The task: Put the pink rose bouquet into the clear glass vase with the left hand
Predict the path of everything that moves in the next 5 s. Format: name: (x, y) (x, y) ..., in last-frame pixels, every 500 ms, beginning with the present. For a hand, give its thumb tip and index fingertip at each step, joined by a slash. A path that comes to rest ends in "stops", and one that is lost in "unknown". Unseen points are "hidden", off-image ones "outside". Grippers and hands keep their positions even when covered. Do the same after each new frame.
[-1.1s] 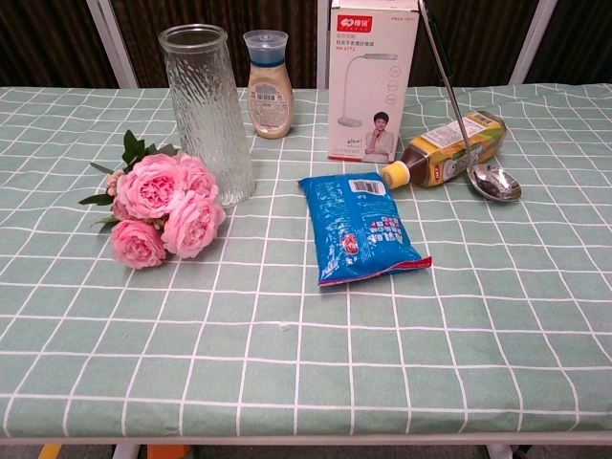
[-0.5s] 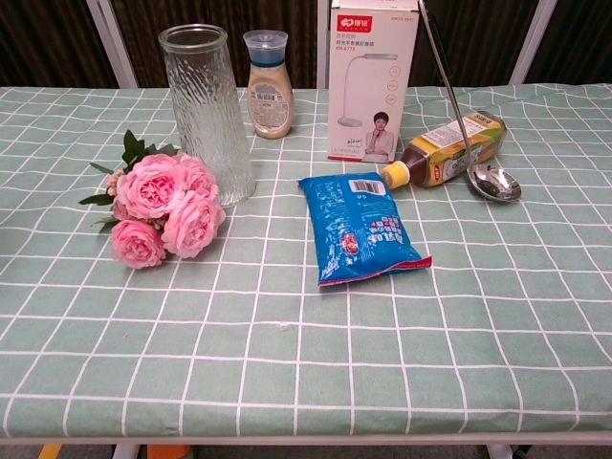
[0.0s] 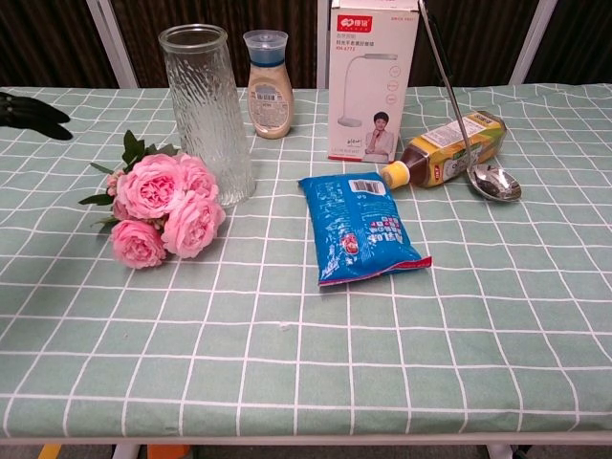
pink rose bouquet: (159, 200) (160, 200) (161, 200) (162, 200) (161, 200) (159, 204) (155, 210) (131, 212) (85, 187) (55, 153) hidden
left five-fingered robot hand: (0, 256)/(71, 137) (45, 265)/(132, 165) (73, 254)/(160, 164) (96, 241)/(181, 157) (122, 247)/(204, 167) (128, 256)/(211, 184) (125, 267)/(209, 197) (131, 258)/(190, 207) (113, 223)/(151, 184) (83, 187)/(118, 143) outside

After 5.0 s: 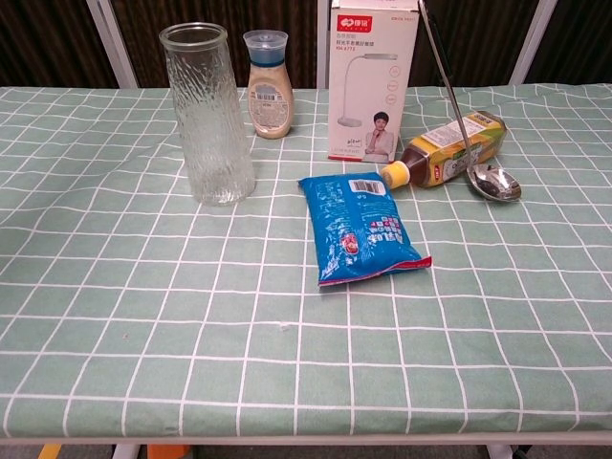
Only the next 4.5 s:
pink rose bouquet: hidden hidden hidden hidden (161, 7) (165, 13) (172, 21) (169, 27) stops

